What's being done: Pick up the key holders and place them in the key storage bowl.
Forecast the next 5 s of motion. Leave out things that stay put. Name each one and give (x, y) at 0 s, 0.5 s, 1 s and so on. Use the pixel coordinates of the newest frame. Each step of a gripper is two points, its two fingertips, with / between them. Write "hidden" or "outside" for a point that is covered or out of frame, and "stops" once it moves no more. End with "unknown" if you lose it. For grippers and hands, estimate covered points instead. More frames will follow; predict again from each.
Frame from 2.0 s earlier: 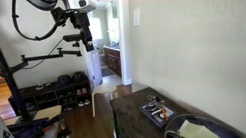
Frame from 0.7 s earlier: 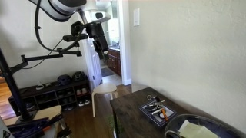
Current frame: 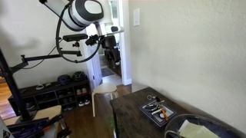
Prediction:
gripper: (119, 69)/(112, 67) (119, 69)/(113, 67) (120, 75)/(113, 72) (130, 83)/(124, 79) (138, 88)/(132, 83) (140, 88)/(135, 83) (140, 88)/(135, 83) (141, 91)/(136, 85) (145, 94)/(141, 88) (146, 97)/(143, 90) (148, 98)/(145, 92)

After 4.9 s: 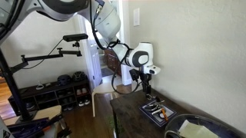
gripper: (148, 97)/(145, 92) (150, 99)/(147, 94) (149, 98)/(148, 97) (150, 97)/(149, 96) (149, 95)/(148, 94) (146, 90)/(146, 90) (147, 92)/(144, 89) (150, 94)/(145, 87) (152, 94)/(148, 88) (153, 96)/(149, 90) (152, 97)/(150, 94)

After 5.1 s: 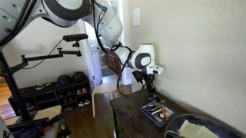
key ring with blue charm: (151, 97) (151, 97) (151, 96) (149, 96) (146, 95) stops
gripper: (152, 96)/(150, 94) (151, 95)/(151, 95) (150, 94)/(150, 93) (148, 87)/(148, 87) (148, 82)/(147, 82) (148, 81)/(146, 80) (148, 87)/(144, 82) (149, 92)/(144, 86) (150, 94)/(145, 88) (151, 97)/(146, 92) (149, 95)/(147, 93)

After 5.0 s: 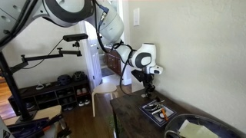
key ring with blue charm: (146, 95) (147, 95) (147, 94) (147, 92) (149, 90) (152, 89) (155, 91) (153, 94) (151, 97) (151, 99) (152, 101)
gripper: (149, 95)/(147, 93) (150, 94)/(150, 94) (150, 94)/(149, 93) (149, 91)/(149, 90) (151, 87)/(151, 87) (155, 84)/(155, 84) (159, 86)/(159, 86) (158, 89)/(158, 88) (154, 93)/(154, 93) (155, 94)/(155, 94) (156, 96)/(156, 96)

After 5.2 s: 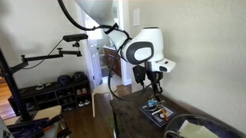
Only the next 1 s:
gripper: (157, 97)/(157, 97) (160, 98)/(159, 97) (161, 103)/(158, 97)

